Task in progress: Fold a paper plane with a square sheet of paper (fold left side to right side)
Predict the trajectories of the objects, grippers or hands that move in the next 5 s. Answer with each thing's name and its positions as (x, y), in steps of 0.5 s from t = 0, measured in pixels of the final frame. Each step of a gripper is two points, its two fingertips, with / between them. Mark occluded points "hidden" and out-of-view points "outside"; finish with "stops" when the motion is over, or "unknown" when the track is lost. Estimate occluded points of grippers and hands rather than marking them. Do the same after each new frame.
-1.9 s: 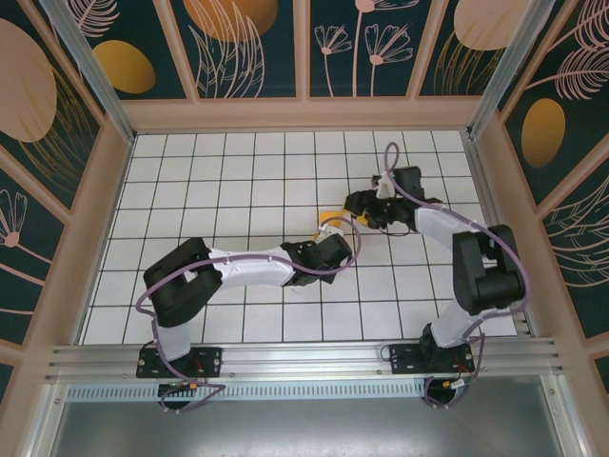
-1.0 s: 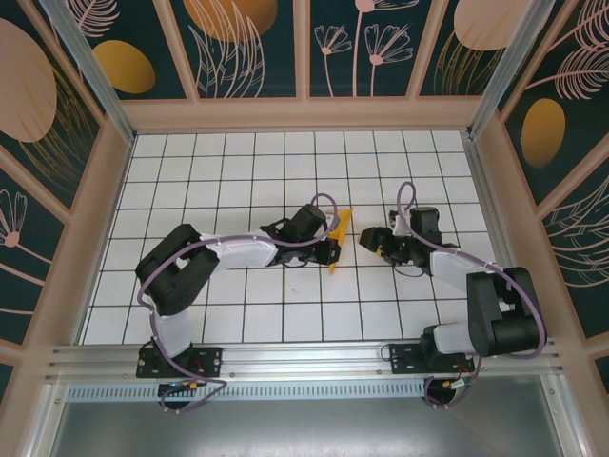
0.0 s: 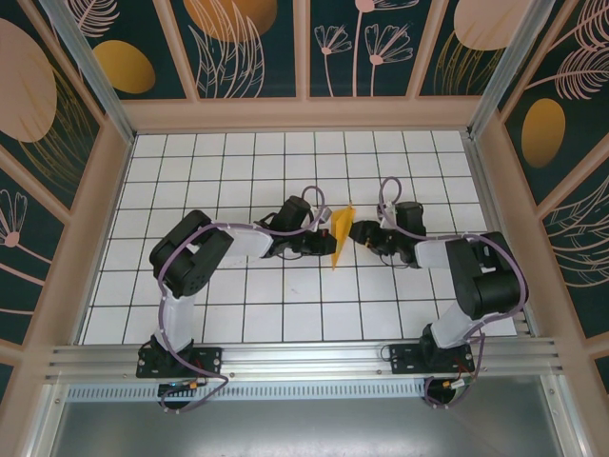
robot's left gripper: (337, 248)/(338, 248) (336, 248)/(337, 248) (336, 248)/(337, 247) (334, 247)/(336, 247) (327, 244)/(335, 243) (326, 230)/(333, 230) (330, 226)/(334, 225) stops
robot's right gripper: (348, 232)/(358, 238) (344, 225)/(353, 231) (340, 223)/(348, 229) (340, 222)/(348, 229) (340, 222)/(348, 229) (340, 223)/(348, 229) (340, 223)/(348, 229) (340, 223)/(348, 229) (340, 223)/(348, 230) (343, 222)/(354, 229) (352, 224)/(363, 231)

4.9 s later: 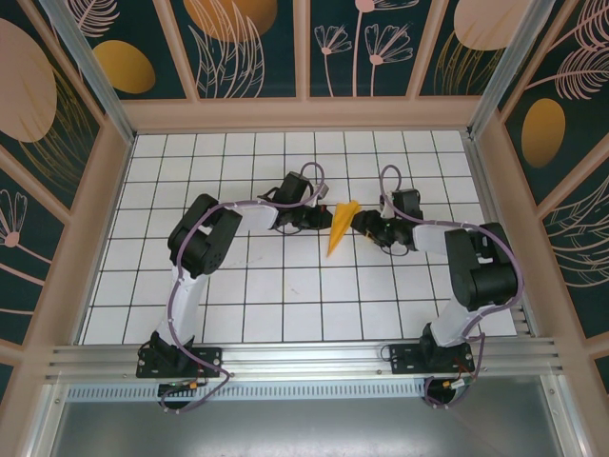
robot's right gripper: (352, 224)/(363, 232) (352, 208)/(364, 218) (349, 197)/(363, 210) (345, 194)/(359, 207) (345, 194)/(359, 207) (345, 194)/(359, 208) (345, 194)/(359, 208) (344, 195)/(359, 208) (344, 195)/(358, 208) (345, 195)/(360, 208) (346, 188)/(359, 199)

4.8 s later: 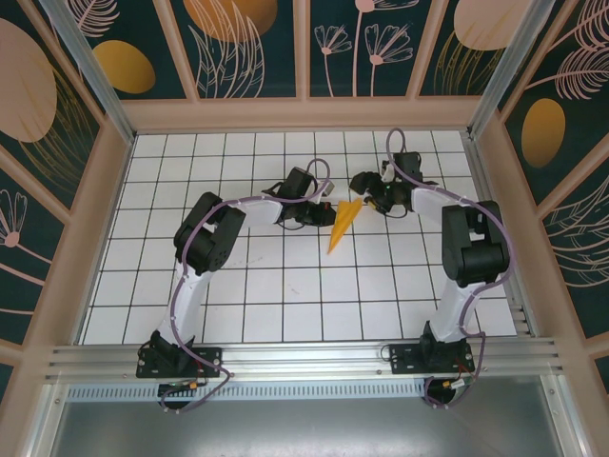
robot's left gripper: (335, 220)/(335, 220) (335, 220)/(335, 220) (335, 220)/(335, 220) (335, 220)/(335, 220) (335, 220)/(335, 220) (326, 220)/(330, 221) (332, 223)/(335, 224) (345, 235)/(349, 236) (343, 238)/(347, 239) (343, 243)/(347, 244) (343, 246)/(344, 246)
robot's right gripper: (351, 187)/(364, 200) (335, 197)/(348, 208) (337, 200)/(347, 208) (340, 204)/(349, 212) (342, 208)/(350, 215) (346, 212)/(350, 215) stops

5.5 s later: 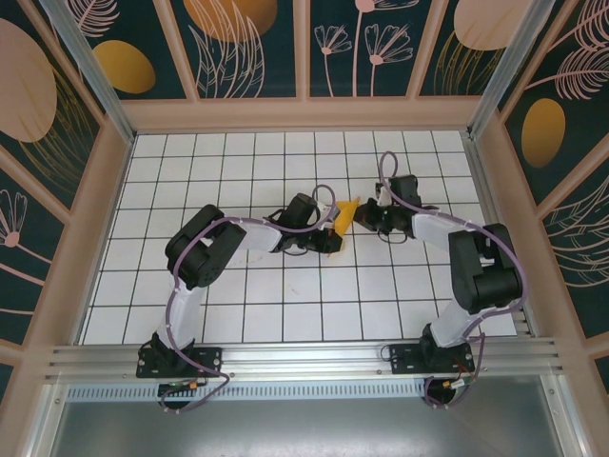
robot's left gripper: (342, 247)/(342, 247) (342, 247)/(342, 247) (341, 248)/(342, 248) (341, 248)/(342, 248) (341, 248)/(341, 248) (340, 247)/(340, 247) (339, 249)/(339, 249) (338, 249)/(339, 249) (334, 252)/(335, 252) (328, 259)/(328, 259) (322, 266)/(322, 266)
robot's right gripper: (353, 217)/(353, 218) (342, 224)/(342, 225) (340, 223)/(340, 224) (340, 223)/(341, 224) (348, 213)/(348, 213) (358, 201)/(358, 201) (370, 185)/(371, 185) (345, 217)/(345, 217) stops

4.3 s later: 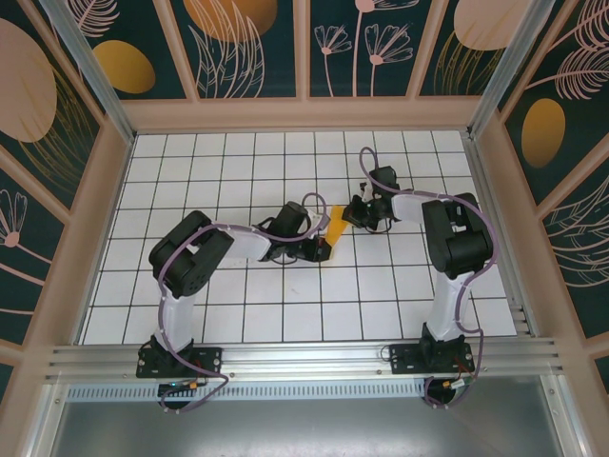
orange folded paper: (336, 225) (336, 225) (337, 225) (337, 225) (338, 225) (339, 225) (339, 227) (340, 227) (350, 231) (357, 233) (354, 226)
robot's left gripper: (331, 256)/(331, 256) (323, 264)/(323, 265) (333, 247)/(333, 248) (329, 254)/(329, 254) (328, 255)/(329, 255) (328, 252)/(329, 252) (304, 225)/(316, 227) (287, 221)/(300, 222) (275, 215)/(292, 216) (258, 212)/(289, 211) (256, 212)/(288, 211)
robot's right gripper: (344, 219)/(344, 220) (344, 219)/(344, 220) (344, 219)/(344, 220) (347, 218)/(347, 218) (361, 203)/(362, 204) (360, 206)/(365, 209) (345, 227)/(358, 233) (341, 237)/(341, 238) (363, 241)/(371, 245) (353, 231)/(367, 235) (354, 243)/(357, 244)

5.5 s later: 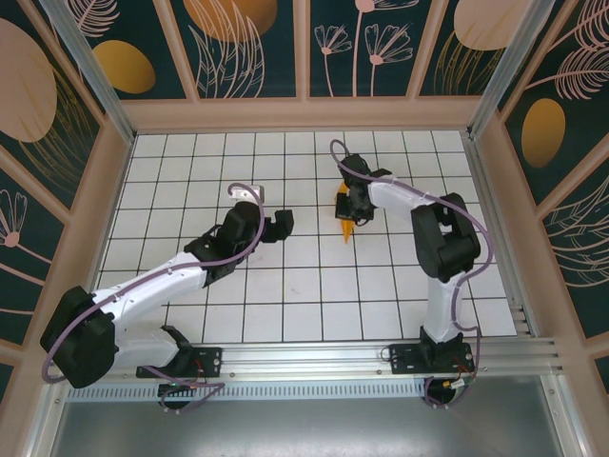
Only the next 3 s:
robot's left gripper: (254, 214)/(286, 213) (253, 215)/(285, 214) (252, 216)/(285, 215) (217, 202)/(252, 197) (155, 221)/(191, 208) (157, 224)/(192, 215) (155, 214)/(189, 206)
robot's right gripper: (347, 217)/(348, 217) (344, 220)/(348, 220) (342, 216)/(351, 216) (382, 184)/(407, 189) (421, 217)/(452, 229) (412, 205)/(444, 211) (412, 204)/(444, 209)

